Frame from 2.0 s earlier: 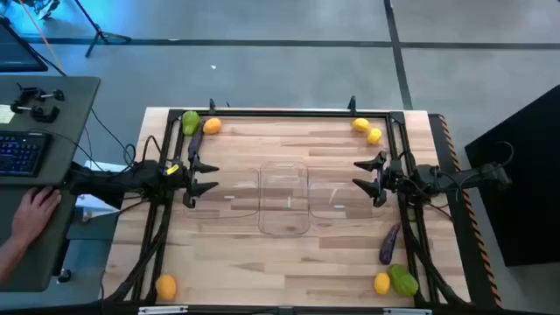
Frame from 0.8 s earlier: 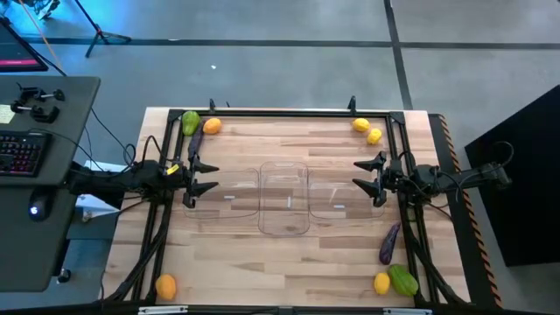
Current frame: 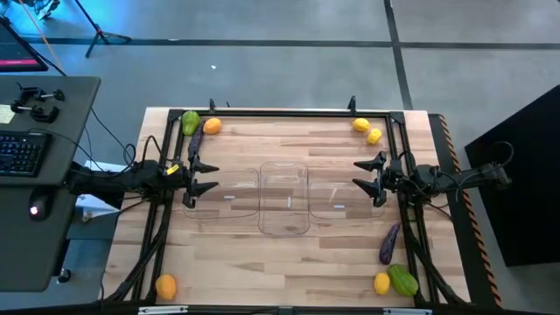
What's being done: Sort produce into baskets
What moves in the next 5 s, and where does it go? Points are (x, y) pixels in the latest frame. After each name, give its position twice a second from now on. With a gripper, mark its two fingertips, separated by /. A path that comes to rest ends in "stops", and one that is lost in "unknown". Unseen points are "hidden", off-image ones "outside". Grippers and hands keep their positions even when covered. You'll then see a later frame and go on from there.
slender purple eggplant: (195, 142) (195, 142) (195, 142) hidden hidden hidden hidden hidden hidden (220, 142) (220, 156)
robot's left gripper: (219, 170)/(218, 183) (219, 170)/(218, 183) (204, 144)/(200, 153) (202, 123)/(213, 126) (189, 147)/(201, 148) (185, 145)/(197, 147) (187, 144)/(199, 146) (191, 149)/(201, 151) (183, 150)/(189, 151) (213, 154)/(216, 155) (201, 199)/(203, 205)

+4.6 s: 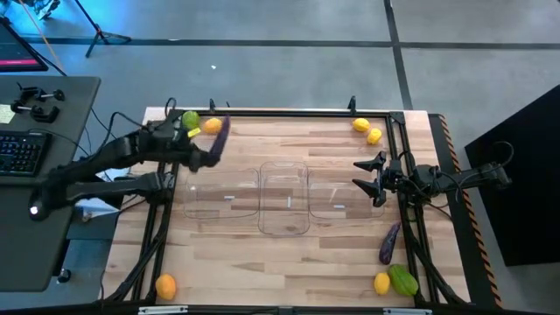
slender purple eggplant: (220, 142) (221, 159) (221, 176) (222, 193) (221, 190) stops
robot's left gripper: (217, 158)/(219, 160) (200, 200)/(202, 208) (201, 194)/(205, 203) (235, 167)/(236, 176) (223, 112)/(229, 118) (220, 112)/(228, 118) (219, 108)/(227, 114) stops
robot's right gripper: (352, 179)/(353, 164) (352, 179)/(353, 165) (352, 180)/(353, 165) (352, 180)/(353, 165) (370, 157)/(365, 150) (383, 128)/(377, 127) (345, 153)/(351, 147) (375, 239)/(390, 235) (384, 251)/(401, 248) (383, 252)/(398, 249) (380, 256)/(396, 252)

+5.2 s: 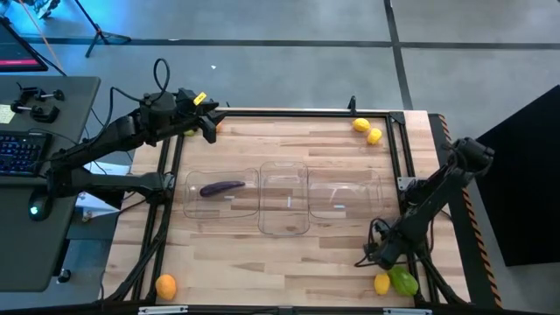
mottled purple eggplant: hidden hidden hidden (296, 201) (256, 194) (229, 198) (220, 206) stops
robot's left gripper: (219, 104)/(227, 111) (219, 103)/(227, 111) (220, 94)/(228, 102) (226, 94)/(231, 102) (228, 101)/(224, 109) (215, 110)/(208, 121) (209, 109)/(201, 120) (215, 107)/(209, 117) (239, 108)/(236, 116) (253, 103)/(257, 109) (232, 89)/(237, 94)
robot's right gripper: (380, 257)/(395, 253) (388, 270)/(395, 267) (364, 265)/(368, 263) (300, 211)/(300, 209) (256, 217)/(257, 213) (230, 215)/(233, 210) (236, 198)/(238, 193) (292, 175)/(296, 167) (347, 145)/(355, 149) (348, 142)/(358, 145) (359, 145)/(370, 148)

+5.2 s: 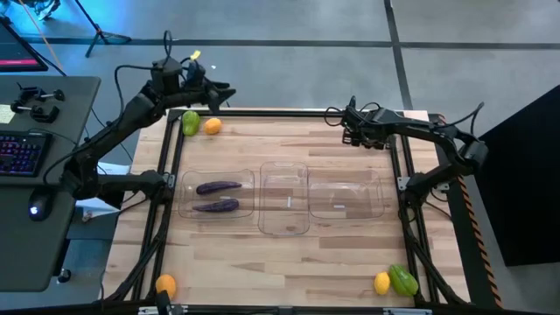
yellow lemon: hidden (374, 136) (374, 136) (374, 136) (374, 137) (372, 136) (363, 128) (344, 172) (344, 187) (327, 200) (325, 202)
robot's right gripper: (360, 143)/(372, 145) (366, 134)/(382, 137) (367, 134)/(383, 137) (369, 132)/(383, 139) (370, 134)/(384, 141) (372, 140)/(384, 145) (365, 134)/(372, 135) (337, 177)/(340, 176) (342, 197)/(347, 195) (339, 196)/(348, 193) (343, 219)/(354, 221)

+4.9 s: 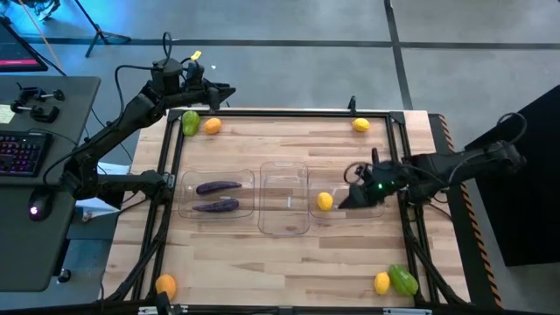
yellow lemon: (382, 283) (382, 283) (382, 283) (380, 284) (375, 285) (354, 232) (339, 192) (336, 191) (332, 191) (328, 190) (327, 190)
robot's right gripper: (340, 208)/(350, 209) (368, 271)/(387, 271) (370, 287)/(392, 284) (370, 289)/(391, 284) (369, 290)/(378, 287) (333, 216)/(339, 217) (332, 186)/(340, 186) (332, 189)/(343, 187) (338, 127)/(350, 132) (356, 118)/(367, 130) (359, 120)/(370, 132)

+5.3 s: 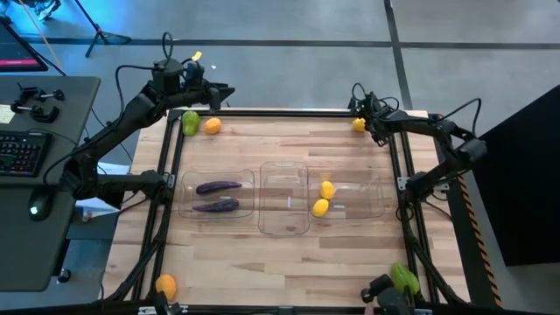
yellow lemon: (361, 124) (361, 127) (361, 128) (361, 128) (362, 130) hidden hidden hidden (342, 202) stops
robot's left gripper: (227, 86)/(234, 89) (227, 88)/(233, 92) (227, 92)/(233, 95) (227, 92)/(233, 95) (227, 92)/(233, 95) (230, 96)/(235, 99) (230, 96)/(235, 99) (244, 109)/(249, 111) (226, 112)/(235, 115) (209, 117)/(218, 121) (211, 120)/(218, 125)
robot's right gripper: (362, 118)/(372, 132) (356, 122)/(364, 135) (357, 122)/(366, 136) (358, 122)/(367, 135) (358, 129)/(363, 134) (338, 126)/(345, 127) (330, 178)/(337, 177) (347, 192)/(357, 186) (341, 188)/(353, 178) (330, 169)/(344, 164) (332, 163)/(347, 158)

